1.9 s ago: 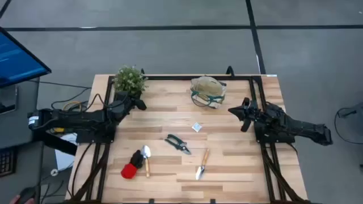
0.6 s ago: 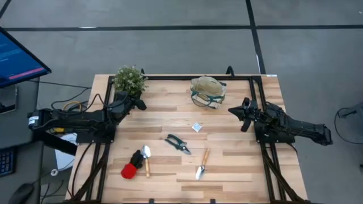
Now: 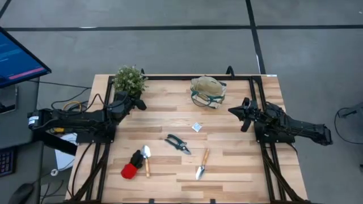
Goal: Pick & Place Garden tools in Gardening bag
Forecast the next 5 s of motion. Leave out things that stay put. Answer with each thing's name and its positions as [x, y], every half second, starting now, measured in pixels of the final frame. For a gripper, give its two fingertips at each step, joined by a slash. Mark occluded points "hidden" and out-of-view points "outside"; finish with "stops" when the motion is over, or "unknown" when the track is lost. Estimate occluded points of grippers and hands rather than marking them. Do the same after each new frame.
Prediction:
left gripper: [140, 93]/[138, 92] [140, 93]/[138, 92] [140, 93]/[139, 92] [142, 92]/[141, 90] [148, 90]/[147, 89] [154, 92]/[153, 89] [161, 120]/[159, 116] [148, 144]/[150, 140] [141, 160]/[147, 155] [139, 161]/[145, 156] [135, 161]/[143, 155]
right gripper: [228, 111]/[228, 109] [228, 111]/[228, 109] [228, 110]/[228, 109] [230, 107]/[230, 106] [235, 99]/[235, 96] [233, 92]/[237, 85] [225, 92]/[230, 83] [224, 95]/[228, 87] [221, 97]/[225, 89] stops

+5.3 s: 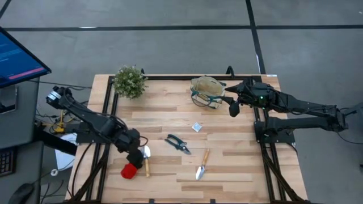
red and black gardening glove: [132, 164] [132, 164] [132, 164] [132, 164] [129, 165] [129, 165] [134, 158] [143, 146] [155, 126] [165, 103] [179, 84]
left gripper: [133, 162]/[142, 155] [131, 165]/[142, 156] [129, 169]/[141, 159] [129, 169]/[140, 160] [130, 168]/[136, 162] [130, 166]/[133, 163] [136, 157]/[138, 154] [145, 143]/[147, 140] [157, 123]/[157, 120] [166, 101]/[166, 98] [181, 83]/[180, 80]

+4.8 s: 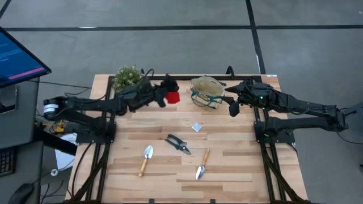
red and black gardening glove: [171, 90] [191, 76] [202, 74] [205, 80] [206, 84] [205, 84] [207, 87] stops
left gripper: [172, 88]/[171, 85] [194, 76]/[193, 73] [206, 74]/[205, 71] [208, 81]/[207, 78] [209, 85]/[209, 81] [208, 87]/[209, 79] [206, 83]/[206, 74] [196, 77]/[195, 66] [183, 89]/[181, 78] [172, 110]/[170, 100] [170, 121]/[167, 111]

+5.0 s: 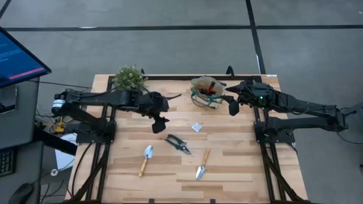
left gripper: [170, 121]/[167, 111] [173, 130]/[173, 120] [172, 131]/[174, 122] [165, 132]/[168, 124] [158, 133]/[162, 125] [147, 144]/[154, 137] [143, 156]/[150, 149] [141, 165]/[150, 160] [141, 166]/[149, 163] [142, 164]/[148, 164] [143, 157]/[146, 157]

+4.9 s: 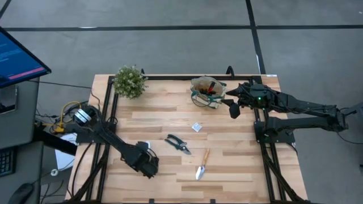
wide trowel with wooden handle: [144, 156] [150, 140] [154, 133] [147, 136] [140, 138] [139, 134] [158, 102] [162, 71] [167, 50] [171, 37] [175, 51]
left gripper: [141, 160]/[145, 160] [148, 145]/[152, 146] [152, 139]/[156, 140] [147, 143]/[150, 142] [141, 148]/[145, 145] [141, 144]/[143, 139] [161, 107]/[158, 103] [164, 74]/[160, 71] [161, 53]/[162, 47] [170, 40]/[169, 33] [173, 47]/[171, 41]

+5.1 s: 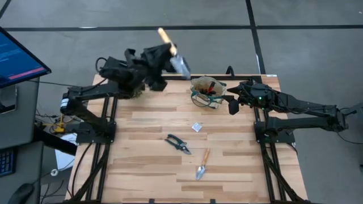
wide trowel with wooden handle: [175, 55] [150, 82] [134, 52] [149, 44] [175, 46] [199, 51] [208, 70] [212, 78] [213, 75] [212, 72] [210, 75]
left gripper: [174, 50]/[171, 44] [155, 74]/[155, 66] [147, 55]/[144, 47] [157, 52]/[156, 45] [180, 53]/[178, 47] [200, 57]/[198, 52] [206, 73]/[205, 68] [209, 79]/[208, 75] [210, 77]/[208, 73] [210, 76]/[208, 72] [208, 79]/[207, 75]

